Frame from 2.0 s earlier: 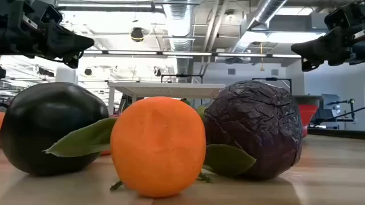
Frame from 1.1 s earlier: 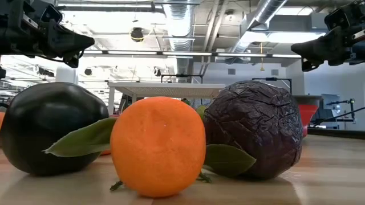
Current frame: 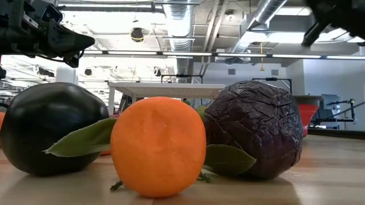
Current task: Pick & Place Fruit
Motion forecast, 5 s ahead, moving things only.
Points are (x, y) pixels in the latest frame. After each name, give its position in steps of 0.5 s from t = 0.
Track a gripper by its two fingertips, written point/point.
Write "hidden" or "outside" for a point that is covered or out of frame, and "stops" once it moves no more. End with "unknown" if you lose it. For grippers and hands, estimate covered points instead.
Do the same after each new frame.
red collapsible bowl: (283, 116) (283, 116) (283, 116) (284, 116) (285, 116) (296, 99) (208, 30) (167, 32) (149, 51) (147, 63) (150, 69)
robot's right gripper: outside (245, 36)/(245, 37) (282, 85)/(287, 83) (285, 105)/(291, 103) (287, 116)/(289, 116) (310, 91)/(310, 92) (222, 23)/(222, 25) (193, 49)/(195, 51) (165, 56)/(165, 57) (168, 65)/(169, 66) (170, 68)/(171, 70)

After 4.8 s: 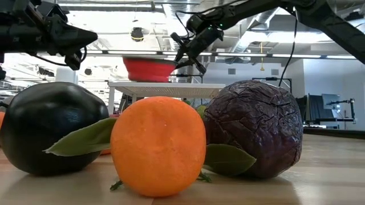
robot's left gripper: (97, 39)/(97, 38) (99, 39)/(99, 39) (99, 38)/(99, 38) (99, 38)/(99, 38) (99, 35)/(99, 34) (97, 17)/(96, 17) (76, 63)/(66, 60) (60, 91)/(32, 94) (74, 111)/(55, 120) (72, 115)/(58, 122) (74, 115)/(56, 124)
robot's right gripper: (170, 67)/(171, 69) (171, 69)/(172, 70) (166, 77)/(168, 78) (163, 70)/(169, 77) (183, 32)/(192, 34) (200, 22)/(208, 21) (196, 49)/(205, 54) (153, 23)/(167, 36) (150, 22)/(164, 37) (170, 35)/(174, 39) (180, 42)/(180, 42)

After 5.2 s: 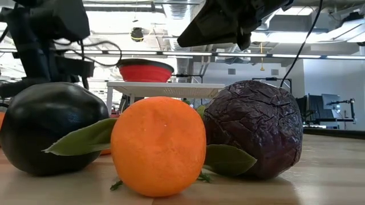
robot's left gripper: (71, 119)/(57, 130) (76, 112)/(66, 114) (154, 23)/(155, 19) (147, 57)/(155, 58) (149, 76)/(157, 77) (147, 79)/(156, 80) (148, 78)/(157, 78) (147, 17)/(151, 8) (82, 13)/outside (31, 103)/outside (41, 132)/(6, 137)
robot's right gripper: (179, 44)/(179, 44) (178, 45)/(178, 46) (173, 45)/(173, 45) (171, 43)/(171, 44) (171, 43)/(171, 43) (171, 43)/(171, 43) (171, 43)/(171, 43) (168, 40)/(169, 40) (168, 42)/(168, 42) stops

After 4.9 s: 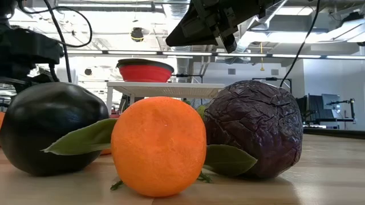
dark red fruit: hidden hidden (72, 44) (137, 11) (137, 42) hidden hidden hidden hidden hidden hidden
robot's left gripper: (38, 129)/(1, 133) (43, 135)/(19, 139) (81, 58)/(71, 48) (148, 17)/(143, 24) (141, 48)/(132, 51) (147, 67)/(139, 70) (149, 66)/(140, 70) (151, 62)/(138, 68) (139, 17)/(138, 28) outside (52, 39)/(25, 20)
robot's right gripper: (167, 42)/(168, 43) (168, 43)/(168, 43) (167, 43)/(167, 43) (165, 41)/(165, 42) (165, 37)/(165, 37) (165, 38)/(165, 38) (165, 37)/(165, 38) (165, 37)/(165, 38) (165, 40)/(165, 41) (150, 58)/(151, 58) (149, 54)/(149, 54)

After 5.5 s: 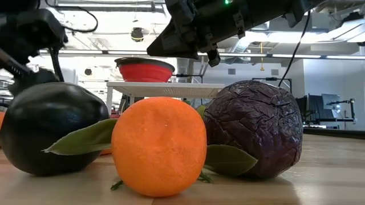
small orange fruit: (1, 130) (1, 130) (2, 128) hidden hidden hidden hidden (145, 44) hidden hidden hidden
robot's left gripper: (25, 106)/outside (29, 134)/outside (40, 137)/outside (36, 121)/(16, 117) (86, 8)/outside outside (137, 6)/(141, 6) (145, 47)/(148, 47) (145, 68)/(149, 67) (147, 46)/(149, 43) (124, 12)/(119, 3)
robot's right gripper: (148, 52)/(149, 52) (148, 52)/(149, 52) (148, 52)/(149, 52) (148, 52)/(149, 52) (148, 52)/(149, 52) (148, 52)/(149, 52) (148, 52)/(148, 52) (148, 51)/(148, 51) (148, 51)/(148, 51) (149, 54)/(149, 54) (162, 59)/(163, 59)

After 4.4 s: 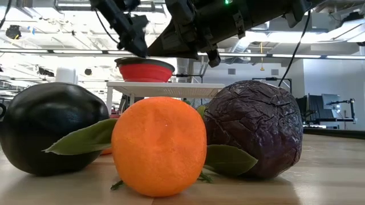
green fruit: (202, 118) (202, 118) (202, 118) hidden (171, 84) (155, 39) hidden hidden hidden hidden hidden
robot's left gripper: (146, 57)/(149, 55) (130, 17)/(127, 8) (86, 7)/outside (92, 51)/(81, 44) (93, 50)/(82, 43) (97, 79)/(90, 76) stops
robot's right gripper: (148, 52)/(149, 53) (157, 51)/(157, 51) (166, 101)/(174, 100) (167, 128)/(179, 124) (162, 106)/(172, 106) (141, 19)/(151, 27) (130, 49)/(139, 55) (126, 66)/(135, 71) (127, 66)/(136, 71) (127, 62)/(138, 69) (139, 26)/(150, 28)

